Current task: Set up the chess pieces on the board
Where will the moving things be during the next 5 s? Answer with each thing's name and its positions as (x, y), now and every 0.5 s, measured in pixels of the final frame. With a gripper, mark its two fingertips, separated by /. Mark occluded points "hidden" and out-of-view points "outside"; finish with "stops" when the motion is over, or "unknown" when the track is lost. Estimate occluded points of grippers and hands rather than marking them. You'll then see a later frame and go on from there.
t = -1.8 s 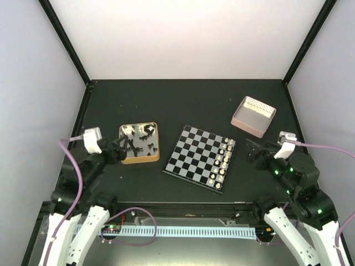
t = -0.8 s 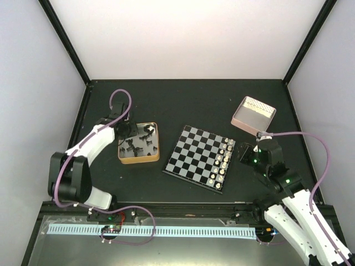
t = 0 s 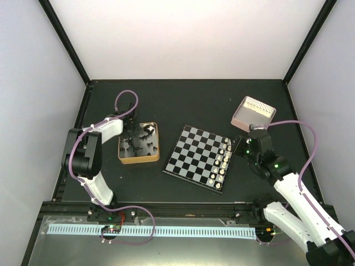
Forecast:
left gripper: (128, 136)/(123, 137) (127, 136)/(124, 137) (147, 131)/(144, 133) (168, 129)/(165, 130) (185, 127)/(183, 128) (190, 128)/(187, 130) (193, 129)/(190, 131) (195, 129)/(191, 131) (196, 129)/(192, 131) (191, 127)/(186, 129) (177, 124)/(173, 126)

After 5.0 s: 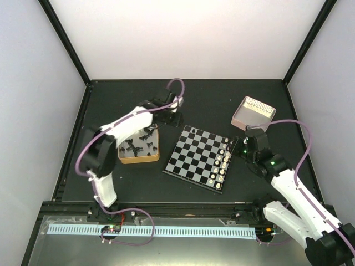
black pawn: hidden hidden (133, 133) hidden hidden hidden hidden (191, 136) stops
left gripper: (181, 124)/(177, 126) (157, 128)/(153, 130) (138, 132)/(133, 134) (144, 132)/(141, 134) (161, 132)/(158, 134) (178, 131)/(175, 133) (187, 134)/(185, 135) (192, 135)/(189, 136) (193, 134)/(190, 136) (194, 134)/(189, 136) (164, 129)/(159, 131)

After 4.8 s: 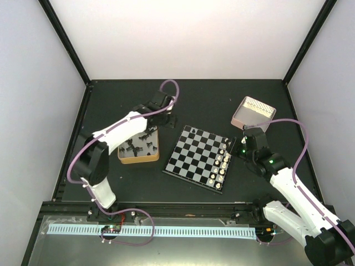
black pawn: (141, 139) (141, 139) hidden hidden hidden hidden hidden hidden (187, 133) (190, 132) (191, 131)
black rook: (146, 137) (146, 137) (146, 137) hidden hidden hidden hidden hidden (189, 133) (192, 132) (193, 131)
left gripper: (175, 125)/(170, 127) (148, 135)/(143, 138) (146, 136)/(141, 139) (146, 137)/(141, 141) (147, 137)/(142, 140) (147, 138)/(143, 141) (147, 138)/(144, 141) (149, 138)/(146, 140) (178, 133)/(177, 136) (190, 130)/(190, 134) (192, 130)/(191, 133)
right gripper: (231, 138)/(226, 151) (230, 138)/(226, 151) (230, 138)/(226, 151) (230, 138)/(226, 151) (229, 138)/(225, 151) (229, 138)/(225, 151) (229, 138)/(225, 151) (224, 137)/(221, 149) (204, 131)/(204, 139) (194, 128)/(195, 134) (192, 128)/(193, 133)

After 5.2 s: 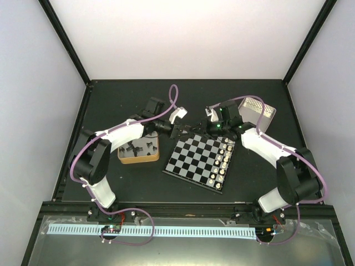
black pawn: (191, 131) (191, 132) (189, 133) (190, 125) (189, 124) (187, 128) hidden (187, 143) stops
black rook: (193, 131) (193, 131) (192, 129) (193, 124) (192, 123) (201, 123) hidden hidden hidden hidden hidden
left gripper: (192, 130)/(191, 133) (192, 130)/(191, 133) (189, 131)/(188, 134) (190, 123)/(190, 125) (189, 123)/(189, 125) (187, 126)/(187, 129) (186, 136)/(184, 138) (187, 142)/(184, 144) (190, 141)/(186, 143) (191, 141)/(187, 142) (179, 137)/(175, 142)
right gripper: (191, 128)/(192, 133) (192, 128)/(193, 133) (195, 123)/(196, 128) (196, 121)/(196, 124) (195, 121)/(194, 124) (204, 120)/(204, 124) (217, 130)/(217, 133) (224, 138)/(224, 141) (224, 138)/(224, 141) (224, 138)/(225, 142) (214, 135)/(215, 139)

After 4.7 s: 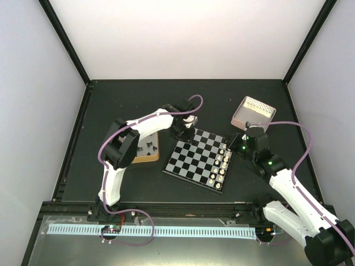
left gripper: (192, 140)/(187, 142) (170, 136)/(167, 142) (154, 134)/(152, 143) (149, 137)/(148, 145) (149, 136)/(148, 145) (150, 136)/(148, 145) (151, 134)/(150, 143) (152, 130)/(150, 136) (152, 130)/(149, 135) (150, 132)/(148, 136) (149, 133)/(147, 137)
right gripper: (224, 139)/(225, 142) (208, 133)/(209, 137) (193, 129)/(195, 132) (183, 128)/(187, 129) (184, 129)/(187, 130) (184, 129)/(188, 130) (184, 125)/(189, 126) (191, 127)/(193, 133) (192, 128)/(193, 136) (190, 128)/(191, 137) (188, 128)/(189, 137)

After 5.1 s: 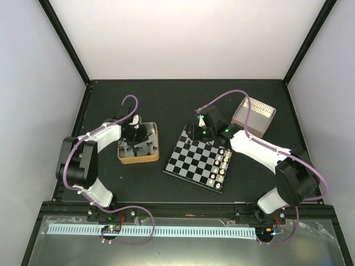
black bishop: (149, 134) (156, 136) (163, 138) (165, 137) hidden hidden hidden (183, 139) stops
left gripper: (149, 134)/(148, 137) (155, 135)/(154, 138) (160, 137)/(160, 139) (161, 136)/(161, 141) (152, 134)/(149, 141) (149, 133)/(146, 141) (149, 134)/(146, 141) (149, 134)/(146, 141) (150, 131)/(146, 137) (150, 129)/(145, 133) (150, 129)/(143, 132)
right gripper: (186, 128)/(187, 137) (178, 131)/(179, 138) (169, 134)/(171, 138) (166, 136)/(167, 138) (178, 134)/(181, 136) (179, 138)/(183, 139) (179, 139)/(182, 140) (179, 138)/(183, 139) (183, 135)/(187, 139) (189, 131)/(191, 139) (192, 130)/(193, 138)

